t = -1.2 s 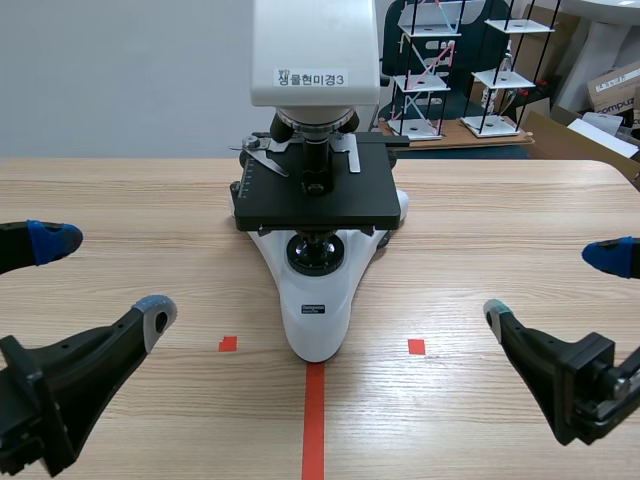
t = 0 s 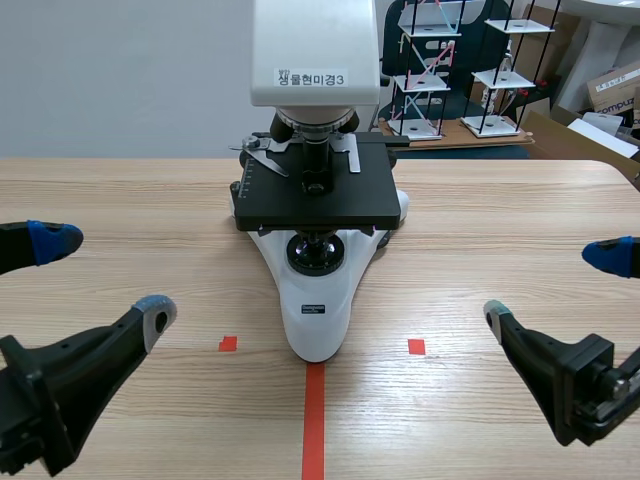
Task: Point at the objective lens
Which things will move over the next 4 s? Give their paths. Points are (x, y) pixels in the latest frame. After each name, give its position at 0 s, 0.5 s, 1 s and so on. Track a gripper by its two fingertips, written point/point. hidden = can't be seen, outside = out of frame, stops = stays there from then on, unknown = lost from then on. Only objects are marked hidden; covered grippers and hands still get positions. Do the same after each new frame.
robot's left gripper: (71, 239)/(149, 300) (127, 200)/(127, 200) (222, 162)/(222, 162) (270, 182)/(270, 182) (271, 177)/(271, 177) stops

